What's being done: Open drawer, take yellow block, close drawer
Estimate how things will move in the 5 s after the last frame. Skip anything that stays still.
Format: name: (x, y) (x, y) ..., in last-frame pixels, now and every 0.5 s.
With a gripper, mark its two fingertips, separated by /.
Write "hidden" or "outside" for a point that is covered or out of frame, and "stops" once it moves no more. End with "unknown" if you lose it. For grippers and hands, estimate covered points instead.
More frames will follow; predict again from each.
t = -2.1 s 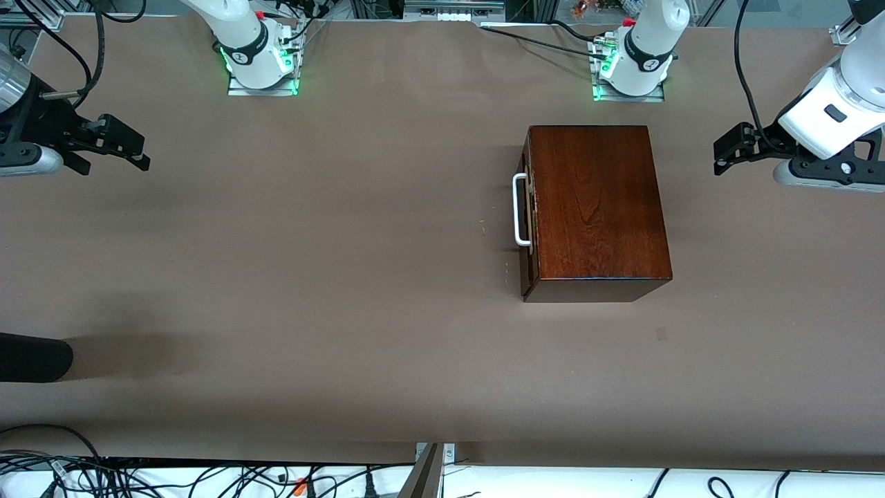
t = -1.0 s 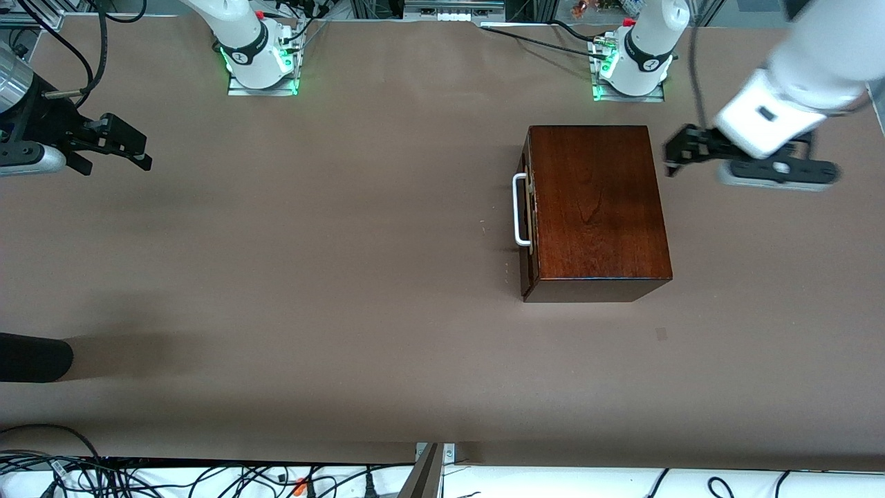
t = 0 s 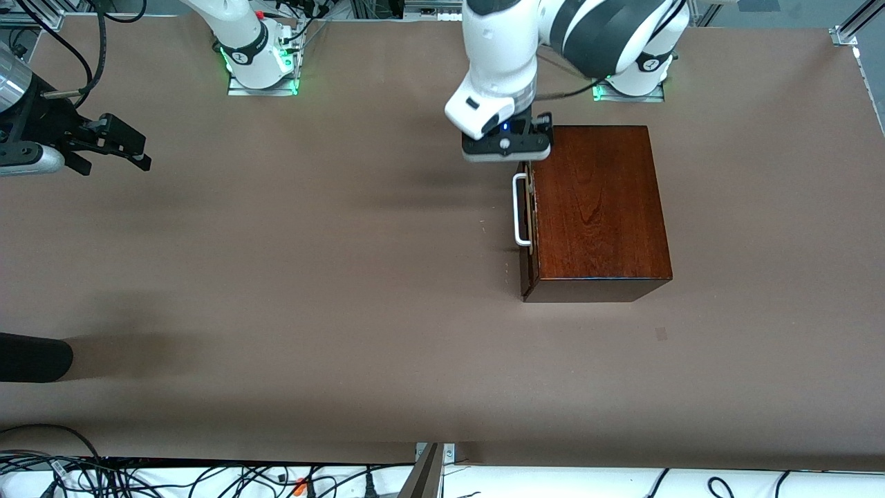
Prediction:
robot's left gripper: (484, 157)/(533, 155) (483, 190)/(527, 188) (484, 204)/(525, 202) (486, 209)/(526, 206) (488, 213)/(526, 209) (487, 215)/(525, 212) (485, 216)/(523, 212) (481, 216)/(519, 211) (478, 216)/(516, 211) (470, 216)/(508, 211) (463, 215)/(501, 211)

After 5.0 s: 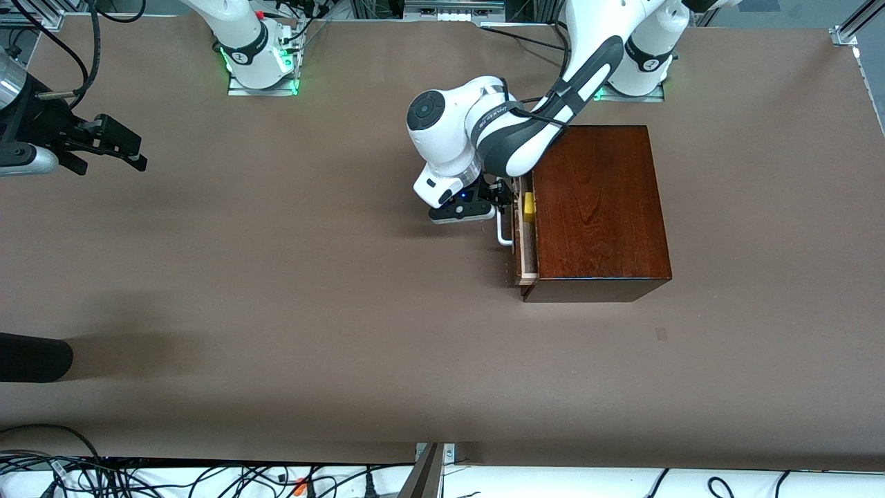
wooden drawer with white handle: (566, 212) (555, 212) (550, 212) (547, 212) (544, 212) (531, 212) (526, 212) stops
yellow block: (534, 206) (523, 206) (519, 206) (516, 206) (514, 206) (501, 206) (495, 206) (489, 206) hidden hidden (488, 206)
robot's left gripper: (463, 215)/(501, 211) (451, 211)/(489, 208) (445, 208)/(483, 204) (443, 207)/(480, 204) (442, 207)/(479, 204) (428, 204)/(466, 202) (424, 204)/(462, 201) (420, 206)/(459, 201) (397, 197)/(436, 193) (435, 205)/(481, 199) (556, 184)/(611, 181)

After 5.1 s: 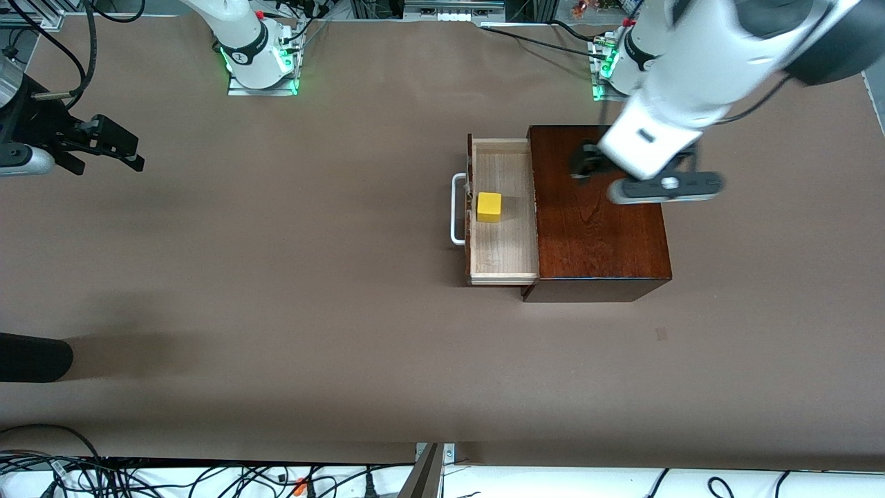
robot's left gripper: (580, 180)/(635, 177) (663, 176)/(720, 176) (720, 161)/(778, 162) (737, 164)/(796, 169) stops
robot's right gripper: (85, 170)/(140, 167) (119, 177)/(172, 171) (171, 164)/(224, 151) (287, 135)/(333, 106) (398, 171)/(427, 132) (455, 199)/(469, 160) (479, 207)/(488, 170) (485, 213)/(491, 178) (488, 215)/(492, 182) (485, 219)/(489, 187) (488, 215)/(490, 195)

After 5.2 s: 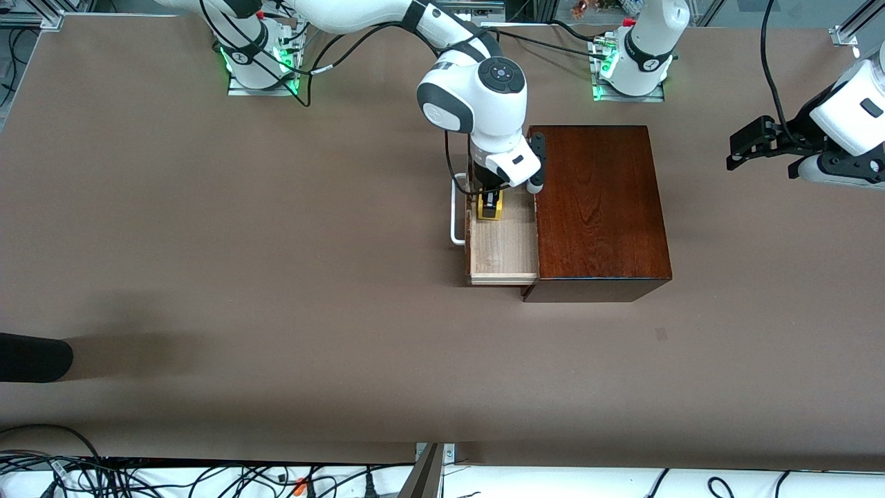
yellow block: (488, 206) (451, 211) (403, 219) (293, 236) (253, 254) (248, 255) (246, 255) (245, 256) (246, 258) stops
robot's left gripper: (733, 164)/(792, 171) (733, 164)/(791, 171) (733, 164)/(791, 171) (678, 153)/(736, 168) (510, 146)/(552, 179) (427, 149)/(446, 188) (440, 170)/(438, 209) (452, 187)/(449, 225) (457, 194)/(455, 230) (463, 197)/(461, 234) (471, 202)/(471, 239)
robot's right gripper: (488, 215)/(490, 196) (482, 202)/(487, 180) (388, 228)/(404, 205) (274, 254)/(297, 235) (232, 262)/(257, 246) (229, 267)/(253, 254) (226, 257)/(249, 247) (232, 258)/(253, 251) (238, 265)/(259, 260) (238, 266)/(259, 262) (223, 268)/(259, 262)

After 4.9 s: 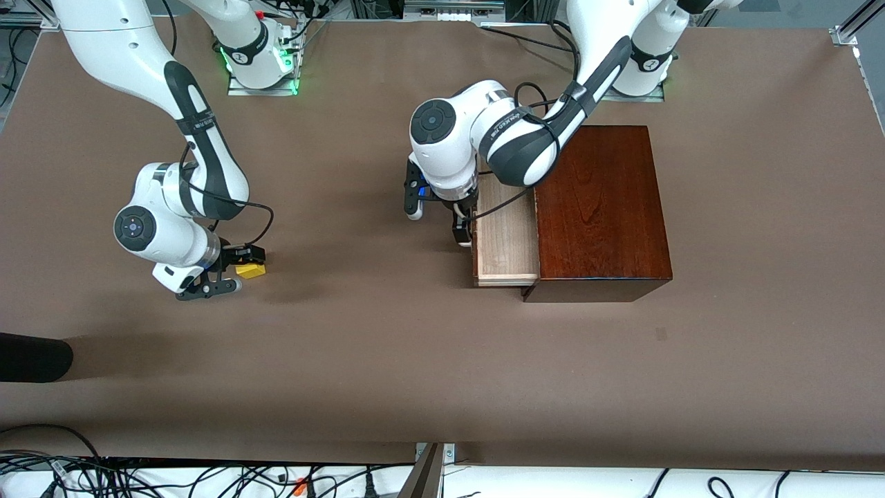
wooden drawer with white handle: (528, 212) (548, 212) (555, 212) (556, 212) (556, 212) (558, 212) (566, 212) (582, 212) stops
robot's left gripper: (469, 201)/(468, 238) (488, 206)/(490, 244) (495, 207)/(498, 246) (496, 208)/(500, 246) (495, 212)/(499, 250) (498, 211)/(499, 249) (508, 211)/(507, 249) (530, 220)/(531, 259) (524, 219)/(527, 258) (479, 195)/(499, 233) (567, 206)/(619, 227)
robot's right gripper: (225, 267)/(258, 261) (210, 280)/(247, 274) (171, 277)/(214, 269) (133, 223)/(180, 217) (99, 195)/(152, 190) (90, 192)/(145, 188) (115, 186)/(171, 187) (100, 187)/(155, 188) stops

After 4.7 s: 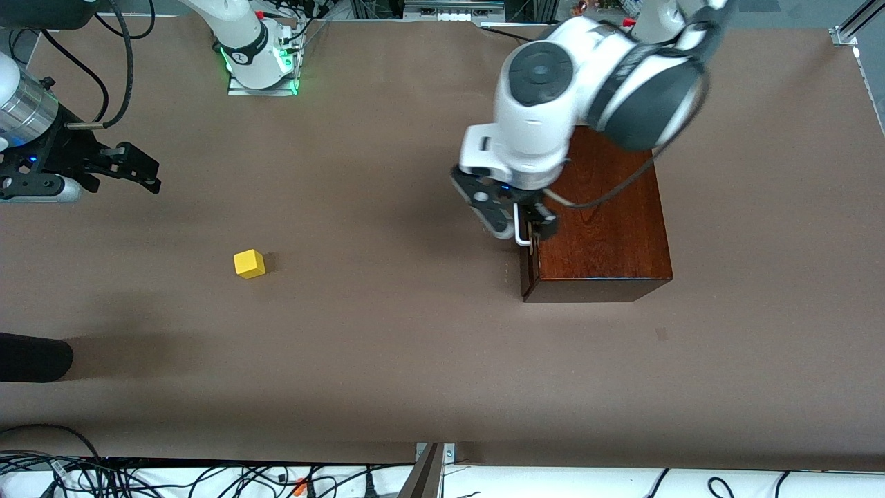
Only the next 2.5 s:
robot's left gripper: (504, 197)/(534, 234) (595, 204)/(653, 212) (669, 198)/(728, 195) (704, 193)/(765, 194) (723, 182)/(784, 187) (730, 170)/(792, 174)

